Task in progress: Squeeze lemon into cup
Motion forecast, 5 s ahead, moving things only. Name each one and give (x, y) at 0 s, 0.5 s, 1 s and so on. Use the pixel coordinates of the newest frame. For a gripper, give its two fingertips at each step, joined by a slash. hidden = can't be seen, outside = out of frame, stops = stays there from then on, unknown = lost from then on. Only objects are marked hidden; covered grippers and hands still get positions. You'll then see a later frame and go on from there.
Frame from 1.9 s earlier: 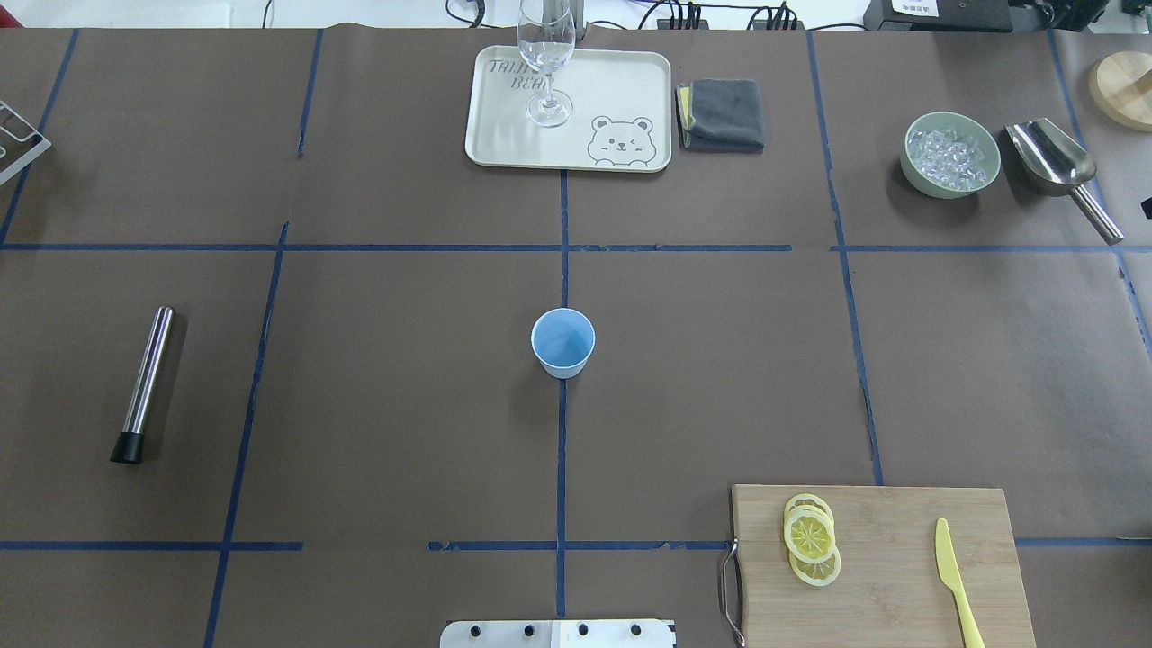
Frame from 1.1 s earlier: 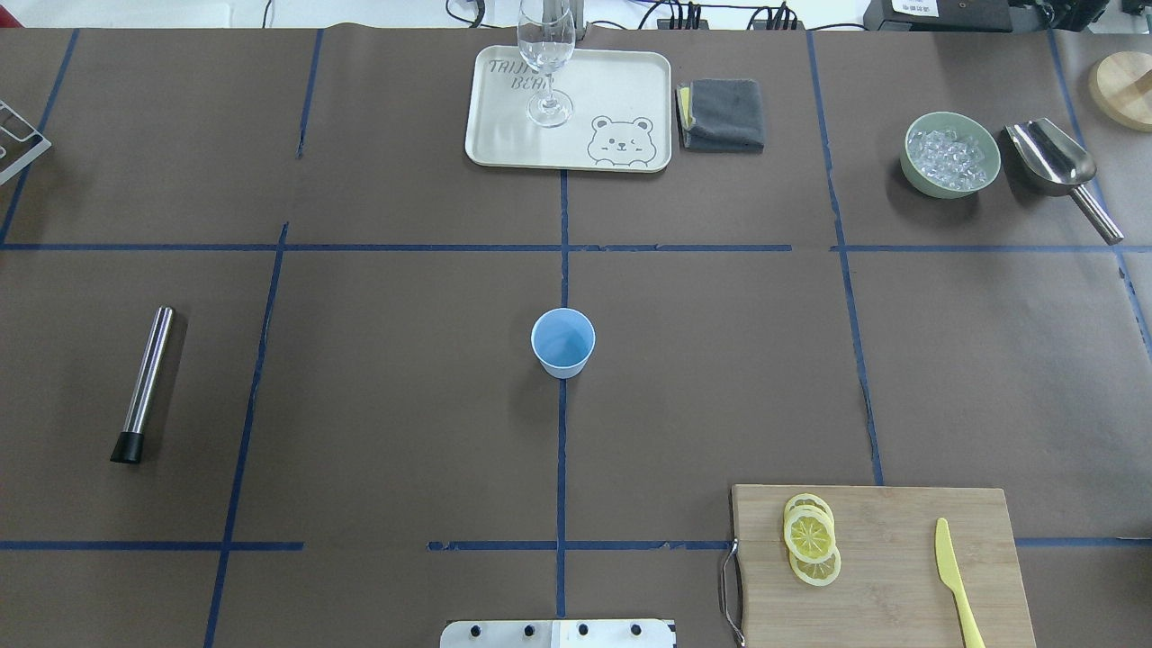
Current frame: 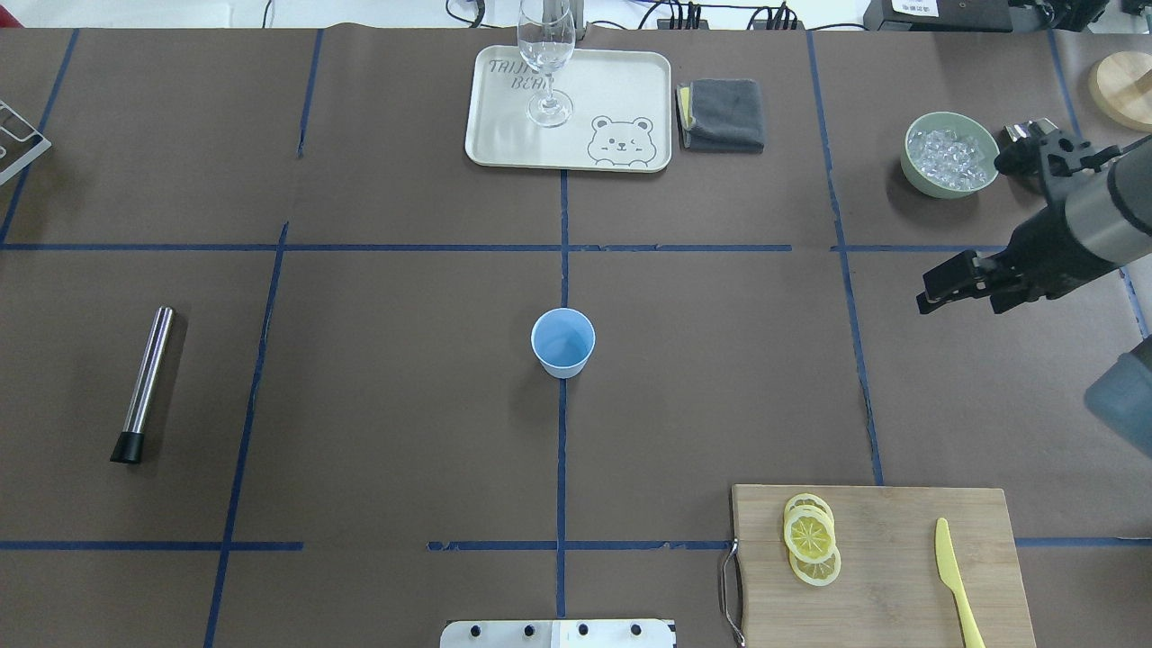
yellow lemon slice: (810, 535) (810, 535) (810, 535) (810, 535) (810, 535) (810, 535) (812, 536) (814, 537) (816, 538) (818, 536) (789, 498)
robot's right gripper: (917, 310)/(986, 309) (797, 423)/(871, 425) (773, 488)/(847, 488) (771, 513)/(844, 512) (773, 524)/(846, 522) (778, 526)/(846, 524) (780, 528)/(845, 525) (784, 528)/(833, 527) (791, 527)/(823, 527) (794, 524)/(823, 524) (768, 489)/(794, 490)

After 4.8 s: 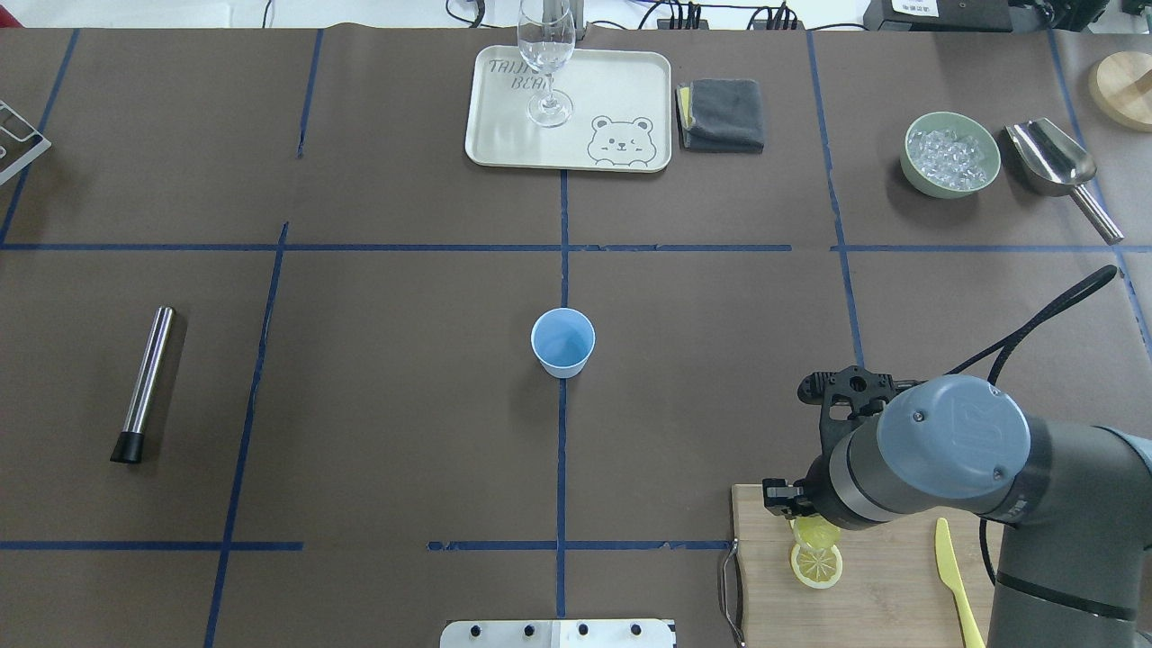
yellow lemon slice: (815, 526) (735, 442) (673, 400) (614, 362) (562, 330) (563, 337) (563, 347) stops
robot's left gripper: outside outside outside outside outside outside outside outside (32, 267)/(90, 282) (99, 318)/(160, 326) (114, 325)/(168, 332)
robot's right gripper: (787, 509)/(814, 510) (714, 427)/(737, 429) (627, 341)/(648, 347) (560, 308)/(578, 317) (554, 318)/(578, 329) (548, 318)/(586, 336) (545, 317)/(597, 341) (604, 304)/(670, 332) (742, 278)/(812, 300) (819, 273)/(889, 289) (831, 275)/(901, 289)

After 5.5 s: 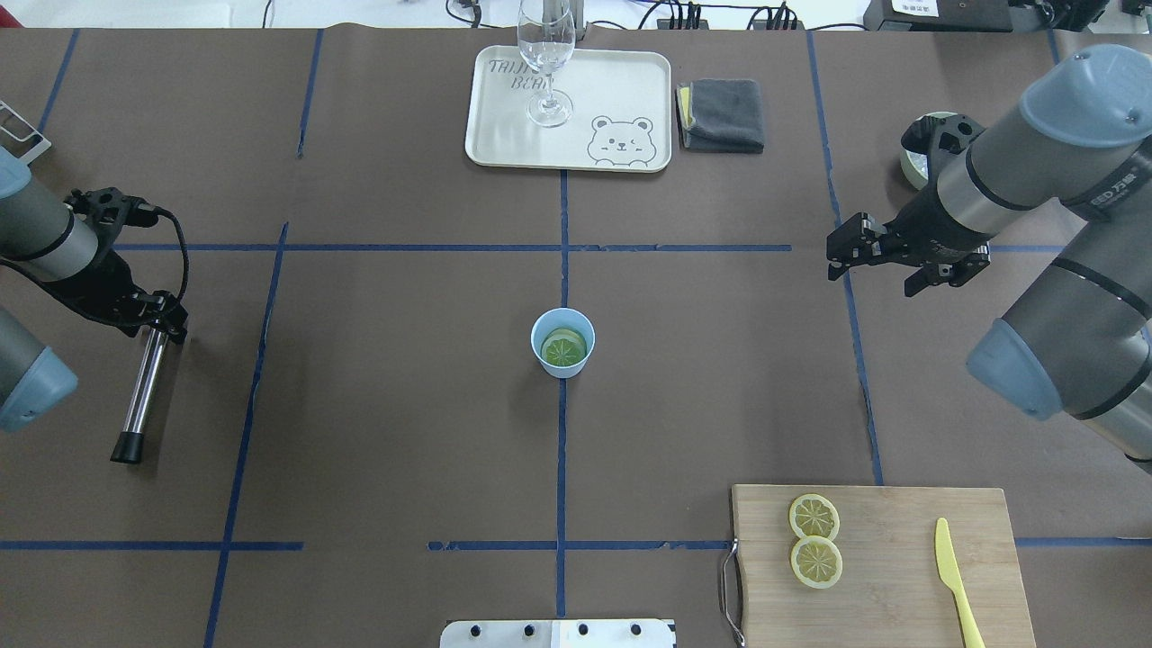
steel muddler with black tip: (144, 385) (143, 380) (173, 350) (279, 313) (399, 257) (496, 222) (544, 252) (551, 289) (558, 302) (563, 311) (564, 313)
robot's left gripper: (135, 332)/(183, 339) (156, 337)/(174, 340) (188, 297)/(207, 302) (293, 259)/(311, 268) (432, 202)/(448, 215) (521, 152)/(540, 168) (539, 203)/(562, 214) (544, 241)/(567, 252) (551, 265)/(572, 277) (557, 273)/(579, 284) (558, 279)/(579, 290)
robot's right gripper: (832, 275)/(902, 290) (834, 277)/(904, 292) (842, 283)/(912, 297) (857, 287)/(928, 300) (912, 272)/(983, 281) (999, 259)/(1072, 265) (1019, 263)/(1092, 268) stops

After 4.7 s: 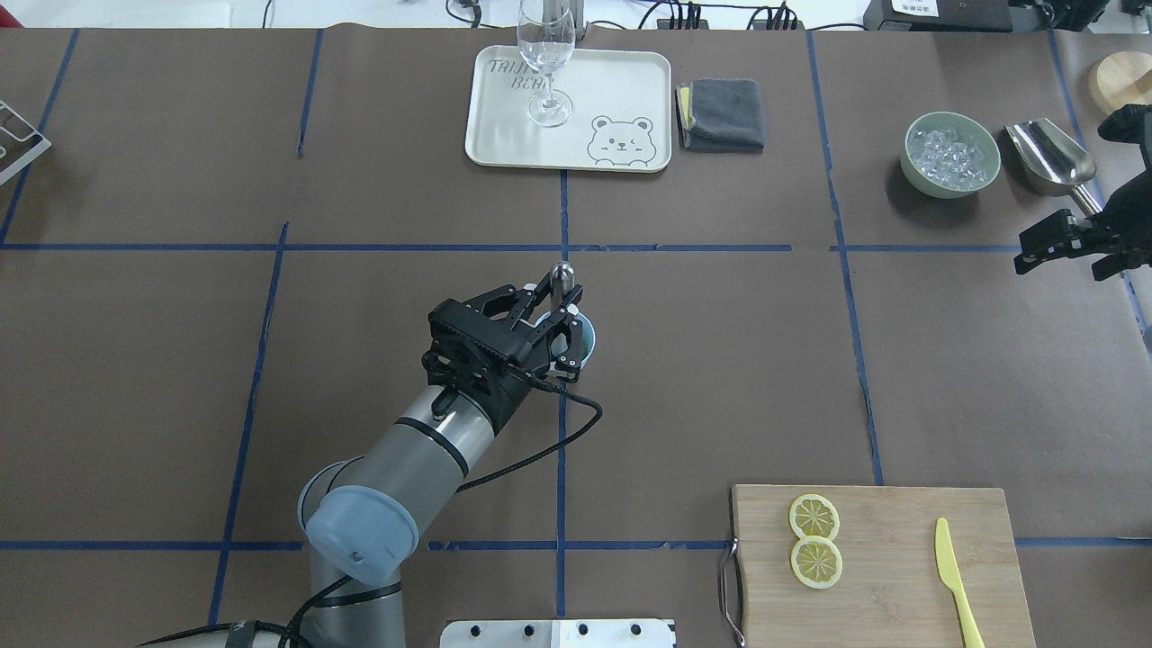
steel muddler with black tip: (563, 313) (565, 313) (568, 286) (529, 180) (454, 169) (377, 163) (288, 226) (172, 339) (148, 368) (137, 380) (133, 383)
robot's left gripper: (558, 277)/(579, 288) (558, 279)/(580, 290) (566, 232)/(591, 246) (515, 131)/(543, 144) (443, 106)/(469, 118) (377, 114)/(400, 127) (293, 172)/(314, 180) (178, 283)/(200, 287) (149, 322)/(171, 324) (141, 330)/(163, 332) (137, 334)/(159, 336)

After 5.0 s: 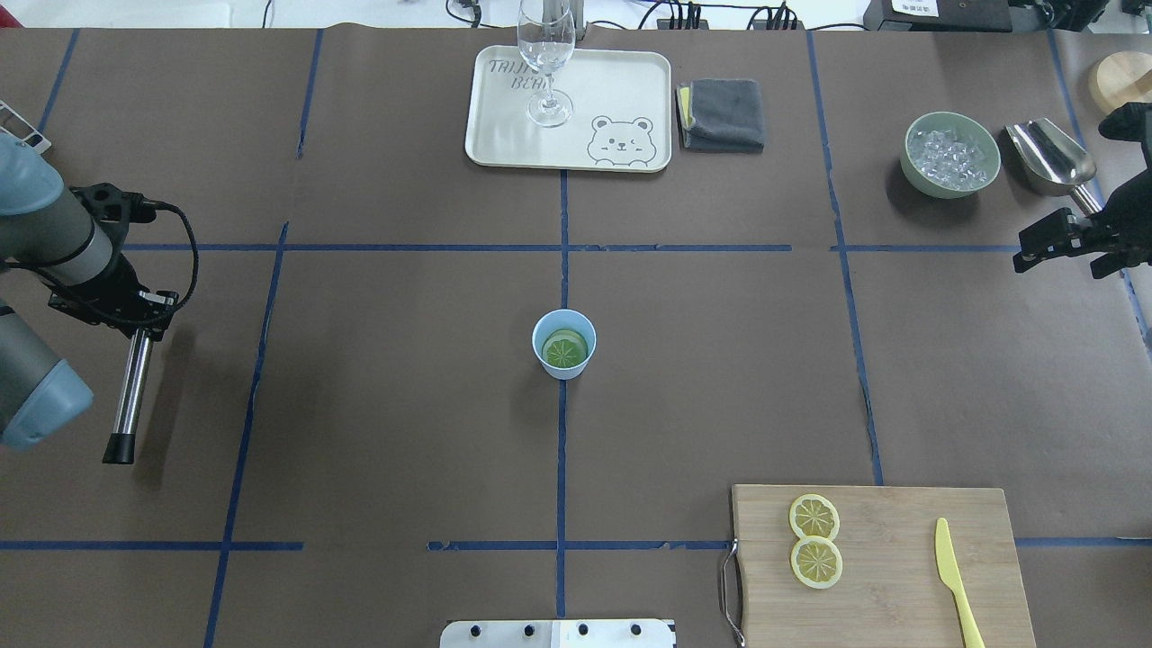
robot's left gripper: (137, 334)/(159, 336) (141, 333)/(163, 335) (142, 331)/(171, 333) (125, 319)/(194, 325) (53, 264)/(125, 273) outside outside outside outside stops
robot's right gripper: (1018, 267)/(1091, 272) (1019, 267)/(1091, 272) (1019, 266)/(1091, 271) (1020, 264)/(1092, 269) (1070, 244)/(1144, 248) (1149, 237)/outside outside outside outside outside outside

